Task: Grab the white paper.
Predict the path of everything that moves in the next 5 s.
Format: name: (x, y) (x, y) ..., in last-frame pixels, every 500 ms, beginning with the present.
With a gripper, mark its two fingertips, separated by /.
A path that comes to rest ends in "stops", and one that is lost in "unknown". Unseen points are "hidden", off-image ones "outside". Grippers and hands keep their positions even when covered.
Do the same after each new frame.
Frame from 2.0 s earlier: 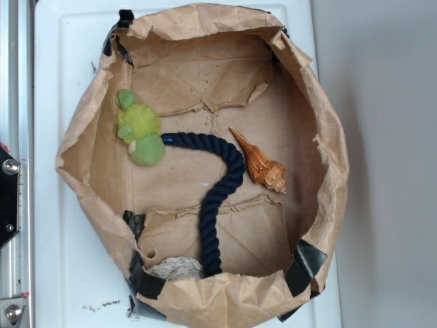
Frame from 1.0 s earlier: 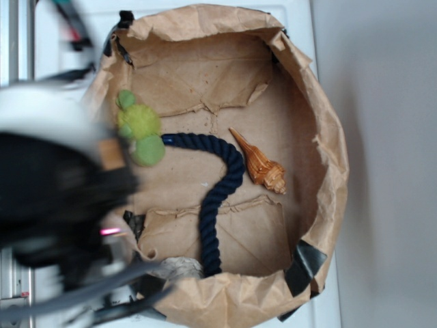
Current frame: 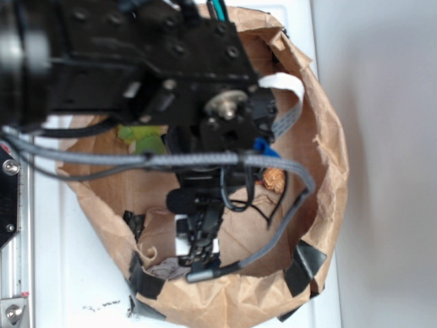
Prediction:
black robot gripper: (183, 183)/(225, 184) (182, 183)/(224, 185) (184, 188)/(225, 189) (174, 196)/(214, 196) (113, 215)/(147, 204) (128, 224)/(165, 213) (146, 238)/(185, 226) (149, 249)/(187, 236) (149, 256)/(186, 242) (147, 253)/(186, 241) (159, 258)/(202, 251)

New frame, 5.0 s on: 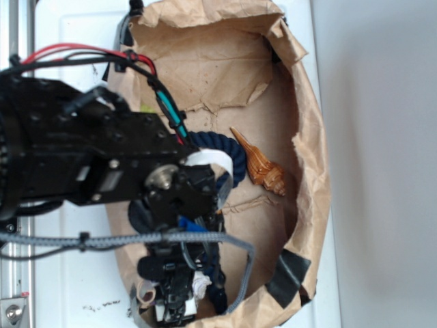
crumpled white paper: (182, 279) (185, 282) (190, 279) (177, 272) (176, 271) (178, 271) (180, 271) (181, 275) hidden hidden (175, 251)
black robot gripper: (159, 258)/(202, 251) (160, 274)/(204, 262) (165, 280)/(210, 268) (152, 267)/(195, 254) (181, 202)/(223, 187) (164, 220)/(206, 207) (147, 238)/(189, 228) (155, 263)/(201, 262) (167, 270)/(205, 274) (170, 265)/(196, 267) (175, 243)/(201, 239)

